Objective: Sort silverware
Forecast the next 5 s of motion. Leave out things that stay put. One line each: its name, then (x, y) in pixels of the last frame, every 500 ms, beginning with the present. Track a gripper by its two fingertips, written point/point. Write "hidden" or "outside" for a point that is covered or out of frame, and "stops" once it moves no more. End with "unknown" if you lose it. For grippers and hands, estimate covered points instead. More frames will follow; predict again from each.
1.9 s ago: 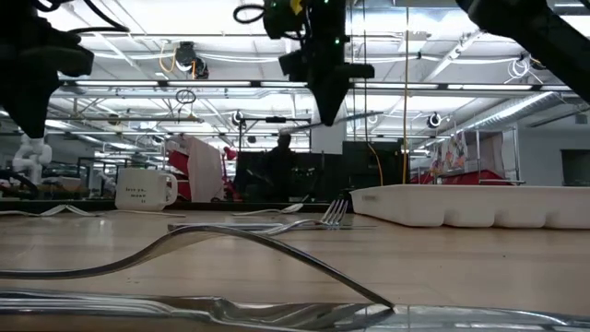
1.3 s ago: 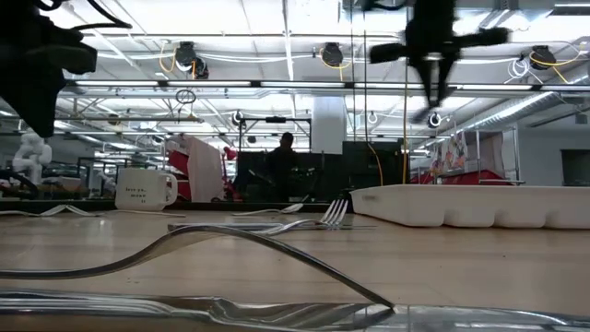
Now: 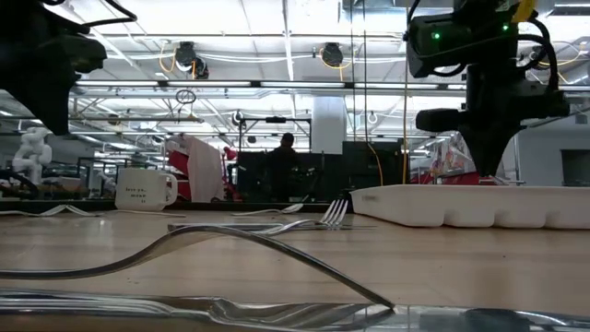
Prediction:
silver fork: (304, 221) (304, 221) (304, 221) (304, 221) (304, 221) (304, 221) (304, 221) (304, 221) (302, 204) (313, 139) (396, 151)
robot's left gripper: (60, 134)/(61, 134) (62, 134)/(62, 134) (61, 134)/(62, 134) (67, 133)/(68, 133) (72, 132)/(74, 132) (73, 132)/(74, 131) (75, 131)/(76, 131) (76, 131)/(77, 131) (77, 131)/(78, 131) stops
robot's right gripper: (488, 175)/(488, 175) (480, 188)/(479, 188) (476, 201)/(476, 201) (397, 117)/(394, 116) (326, 105)/(300, 102) (329, 194)/(295, 183) (312, 218)/(283, 206) (319, 237)/(310, 234) (307, 214)/(307, 213) (326, 135)/(326, 135) (433, 130)/(433, 130)

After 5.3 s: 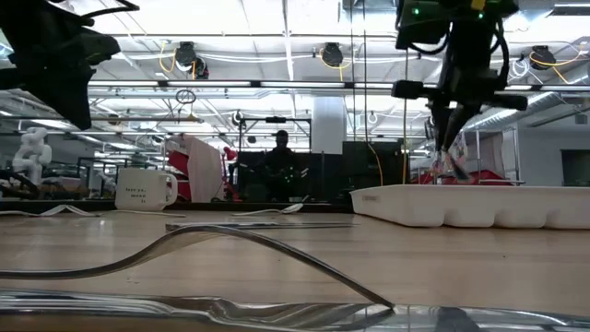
silver fork: (446, 159) (432, 175) hidden hidden hidden hidden hidden hidden hidden hidden hidden
robot's left gripper: (85, 129)/(86, 129) (90, 128)/(91, 127) (88, 128)/(90, 128) (71, 107)/(71, 105) outside outside outside outside outside outside outside
robot's right gripper: (440, 151)/(440, 151) (426, 179)/(426, 179) (430, 193)/(428, 193) (434, 188)/(413, 184) (372, 133)/(359, 128) (313, 93)/(305, 93) (307, 116)/(302, 118) stops

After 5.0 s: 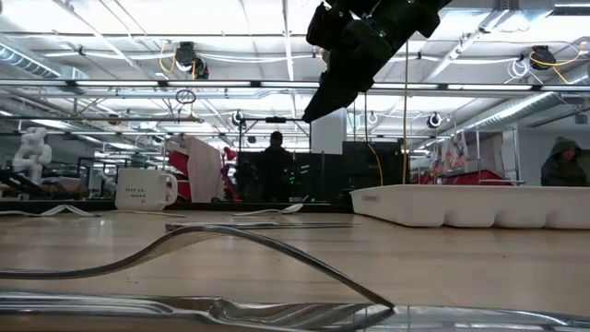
silver table knife: hidden hidden hidden hidden (195, 113) (311, 103) (390, 105) (454, 113) (468, 150) (478, 173) (480, 183)
robot's left gripper: outside outside outside outside (181, 112)/(181, 112) (315, 83)/(315, 83) (380, 92)/(380, 92) (434, 99)/(434, 99) (447, 141)/(447, 141) (454, 161)/(454, 160) (472, 178)/(472, 178)
robot's right gripper: (304, 113)/(303, 119) (304, 111)/(303, 118) (304, 109)/(303, 116) (314, 86)/(313, 96) outside/(390, 8) outside outside stops

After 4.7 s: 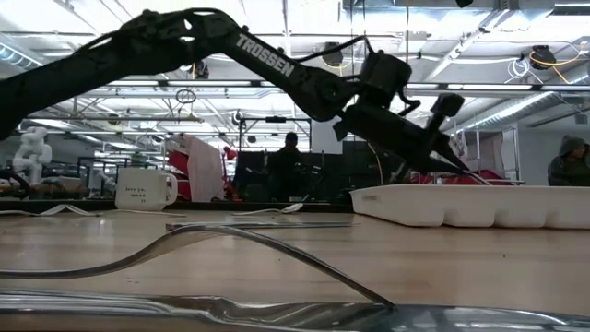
silver fork: (28, 213) (28, 213) (28, 213) (28, 213) (28, 213) (28, 213) (28, 213) (28, 213) (26, 213) (29, 214) (123, 217)
silver fork: (123, 212) (123, 212) (123, 212) (123, 212) (123, 212) (123, 212) (123, 212) (123, 212) (123, 212) (128, 212) (143, 213)
robot's left gripper: (469, 168)/(469, 168) (469, 183)/(471, 180) (472, 184)/(482, 169) (482, 53)/(488, 33) (273, 72)/(283, 70) (127, 128)/(141, 131) (25, 166)/(38, 173) (8, 181)/(8, 181) outside outside (126, 219)/(126, 219)

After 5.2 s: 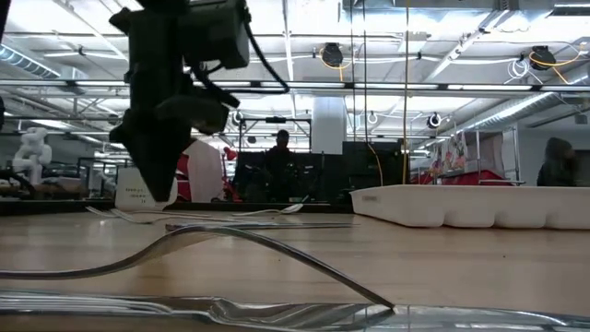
silver fork: (180, 218) (180, 218) (180, 218) (180, 218) (183, 218) (234, 172) (297, 185) (309, 212) stops
robot's left gripper: (156, 203)/(156, 203) (174, 179)/(167, 179) (189, 182)/(174, 181) (175, 217)/(159, 218) (161, 236)/(160, 236) (213, 180)/(213, 180) (310, 131)/(310, 132) (321, 141)/(321, 141) (271, 60)/(271, 60) outside (193, 11)/(193, 11)
robot's right gripper: outside outside outside outside outside outside outside outside (401, 90)/(406, 90) (317, 157)/(320, 161) (316, 192)/(312, 193)

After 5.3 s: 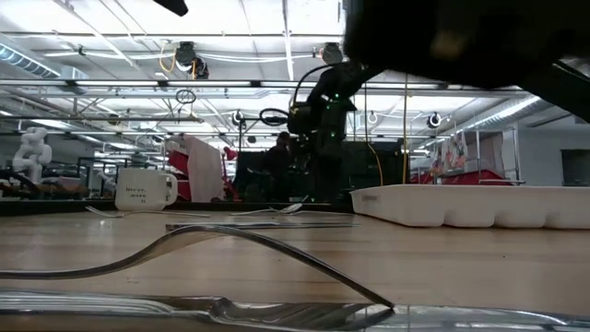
silver fork: (309, 212) (309, 212) (309, 212) (315, 146) (338, 103) (402, 129) (432, 174) (446, 186) hidden hidden hidden
robot's left gripper: (187, 16)/(187, 16) (182, 21)/(182, 21) (181, 22)/(181, 22) (184, 20)/(184, 20) (182, 12)/(182, 12) (181, 5)/(181, 5) stops
robot's right gripper: (320, 201)/(317, 202) (322, 218)/(320, 218) (327, 213)/(327, 213) (317, 155)/(317, 155) (347, 94)/(347, 94) (404, 133)/(404, 133) (435, 181)/(435, 181) (443, 203)/(443, 203) (425, 201)/(438, 207) (377, 125)/(393, 139) (317, 128)/(327, 138)

